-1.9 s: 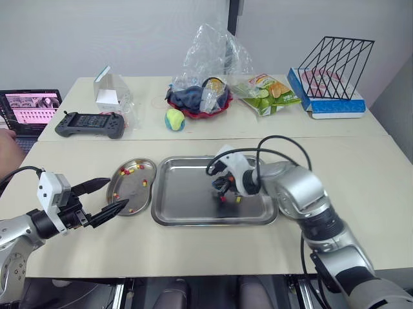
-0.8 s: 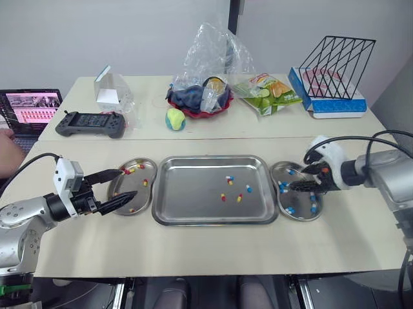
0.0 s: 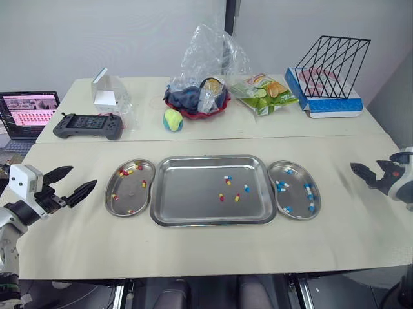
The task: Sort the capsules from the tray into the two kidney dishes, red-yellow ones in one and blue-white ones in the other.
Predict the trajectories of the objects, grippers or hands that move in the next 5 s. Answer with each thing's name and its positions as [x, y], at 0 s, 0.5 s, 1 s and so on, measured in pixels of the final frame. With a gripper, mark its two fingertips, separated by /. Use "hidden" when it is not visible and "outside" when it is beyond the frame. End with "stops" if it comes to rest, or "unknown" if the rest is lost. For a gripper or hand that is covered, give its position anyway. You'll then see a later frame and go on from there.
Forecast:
red-yellow capsule: [221, 197] [223, 198] [223, 198] [224, 198] [226, 198] [229, 198] [229, 198] [230, 198] [230, 198] [220, 191] [175, 163]
red-yellow capsule: [237, 198] [238, 198] [239, 198] [239, 198] [241, 199] [245, 199] [245, 200] [246, 200] [246, 200] [244, 199] [238, 198]
red-yellow capsule: [228, 182] [229, 183] [230, 183] [230, 183] [233, 183] [236, 183] [236, 183] [237, 183] [237, 183] [235, 183] [228, 182]
blue-white capsule: [228, 178] [229, 178] [230, 178] [230, 178] [233, 179] [236, 179] [236, 179] [237, 179] [237, 179] [235, 179] [228, 178]
blue-white capsule: [247, 188] [248, 189] [248, 189] [249, 189] [251, 190] [255, 190] [255, 191] [256, 191] [256, 191] [254, 190] [247, 189]
blue-white capsule: [281, 184] [281, 185] [282, 185] [283, 185] [286, 186] [289, 187] [290, 187] [291, 188] [291, 188] [289, 187] [281, 185]
left gripper: [74, 167]/[97, 180] [74, 167]/[97, 180] [99, 161]/[119, 178] [125, 155]/[140, 176] [164, 160]/[173, 183] [214, 172]/[214, 196] [245, 181]/[240, 207] [233, 192]/[230, 211] [234, 194]/[233, 206] [221, 188]/[220, 193] [175, 160]/[174, 164]
right gripper: [376, 161]/[350, 164] [374, 162]/[348, 164] [359, 163]/[337, 171] [344, 164]/[325, 178] [337, 172]/[319, 189] [335, 183]/[317, 203] [343, 191]/[322, 211] [345, 189]/[322, 208] [349, 182]/[326, 201] [343, 174]/[320, 193] [324, 166]/[306, 187]

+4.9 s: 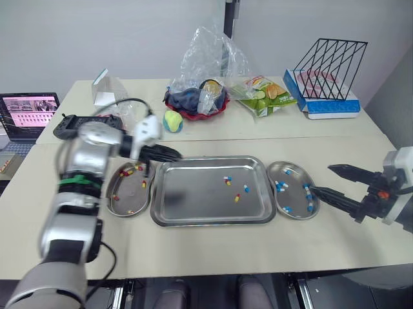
red-yellow capsule: [181, 158] [149, 180] [149, 180] [151, 180] [151, 180] [152, 179] hidden hidden [153, 179] stops
red-yellow capsule: [237, 198] [242, 199] [240, 199] [241, 199] [241, 199] [242, 199] [242, 199] [243, 199] [243, 201] [243, 207] [243, 213]
blue-white capsule: [280, 184] [286, 187] [284, 186] [284, 186] [284, 186] [285, 187] stops
left gripper: [182, 156]/[181, 160] [149, 178]/[148, 182] [108, 164]/[119, 175] [75, 159]/[95, 173] [71, 158]/[93, 172] [120, 153]/[133, 170] [169, 163]/[178, 184] [211, 176]/[220, 199] [235, 186]/[244, 206] [239, 191]/[245, 205] [244, 197]/[245, 205]
right gripper: [328, 167]/[309, 187] [307, 162]/[296, 184] [327, 165]/[312, 182] [341, 167]/[323, 180] [343, 165]/[323, 178] [340, 162]/[322, 174] [334, 165]/[317, 181] [330, 170]/[314, 187] [332, 172]/[315, 189] [335, 172]/[317, 189] [339, 173]/[319, 189]

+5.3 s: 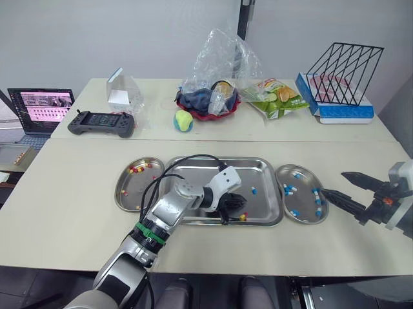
red-yellow capsule: [243, 216] [243, 217] [244, 218] [244, 217] [243, 210] [243, 203] [203, 178] [155, 175] [145, 182] stops
left gripper: [247, 200]/[245, 204] [240, 193]/[246, 206] [243, 201]/[248, 216] [243, 201]/[247, 215] [243, 201]/[245, 210] [243, 200]/[242, 204] [204, 177]/[203, 180] [155, 173]/[154, 176] [125, 173]/[130, 178] [73, 157]/[94, 165] [51, 152]/[78, 161]
right gripper: [341, 173]/[321, 189] [338, 173]/[318, 189] [338, 173]/[318, 190] [338, 173]/[318, 190] [339, 173]/[318, 189] [340, 172]/[319, 188] [332, 169]/[313, 186] [323, 165]/[307, 182] [327, 162]/[310, 178] [343, 160]/[324, 172] [352, 158]/[331, 169]

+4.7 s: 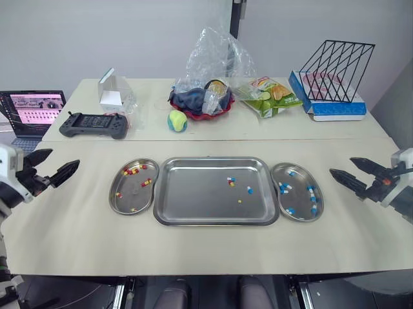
red-yellow capsule: [231, 183] [231, 183] [231, 183] [231, 183] [231, 183] [232, 184] [232, 184] [233, 184] [233, 184] [235, 184] [211, 185]
left gripper: [53, 150]/[80, 160] [50, 153]/[77, 161] [64, 152]/[87, 162] [105, 152]/[121, 169] [175, 161]/[187, 184] [204, 168]/[212, 190] [221, 173]/[225, 192] [239, 179]/[239, 195] [237, 180]/[237, 192] [237, 181]/[236, 188] [211, 180]/[212, 185]
right gripper: [350, 158]/[329, 169] [354, 158]/[332, 169] [343, 152]/[322, 164] [321, 153]/[304, 170] [319, 161]/[302, 179] [327, 163]/[308, 182] [336, 164]/[315, 183] [345, 165]/[322, 184] [348, 165]/[324, 183] [346, 163]/[323, 180] [340, 162]/[319, 179]

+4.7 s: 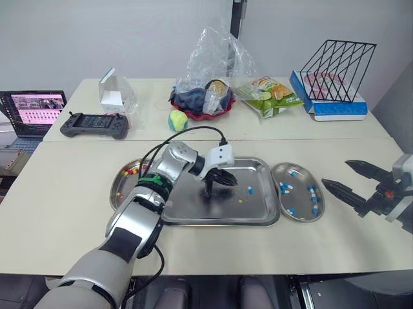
red-yellow capsule: [236, 184] [195, 186] [155, 188] [140, 188] [141, 187] [141, 187] [139, 188] stops
left gripper: [237, 182]/[236, 185] [193, 179]/[197, 184] [150, 176]/[157, 183] [105, 159]/[120, 170] [70, 156]/[91, 169] [57, 160]/[79, 173] [70, 161]/[89, 178] [88, 166]/[104, 187] [104, 172]/[119, 196] [103, 174]/[119, 198] [105, 175]/[121, 199]
right gripper: [345, 162]/[321, 179] [337, 162]/[317, 180] [330, 162]/[312, 181] [337, 162]/[319, 178] [346, 163]/[326, 175] [347, 162]/[327, 175] [330, 156]/[312, 173] [288, 157]/[275, 176] [237, 165]/[226, 185] [226, 174]/[220, 187] [226, 177]/[225, 182]

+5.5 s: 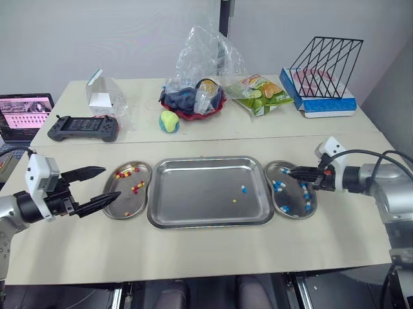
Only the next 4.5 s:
blue-white capsule: [285, 171] [297, 179] [299, 180] hidden hidden hidden hidden hidden [299, 180] [300, 181]
blue-white capsule: [244, 189] [246, 189] [246, 189] [246, 189] [246, 189] [246, 189] [247, 190] [245, 188] [272, 177] [290, 177]
left gripper: [106, 169]/[121, 192] [107, 167]/[121, 189] [66, 173]/[88, 187] [72, 175]/[94, 191] [78, 178]/[99, 194] [85, 181]/[104, 198] [86, 183]/[106, 201] [86, 182]/[105, 200] [85, 176]/[105, 194] [83, 170]/[104, 187]
right gripper: [289, 169]/[288, 174] [302, 162]/[291, 175] [365, 154]/[341, 162] [329, 160]/[310, 172] [294, 166]/[279, 182] [259, 173]/[248, 192] [247, 183]/[236, 198] [244, 184]/[240, 191] [272, 175]/[271, 179] [303, 163]/[293, 176]

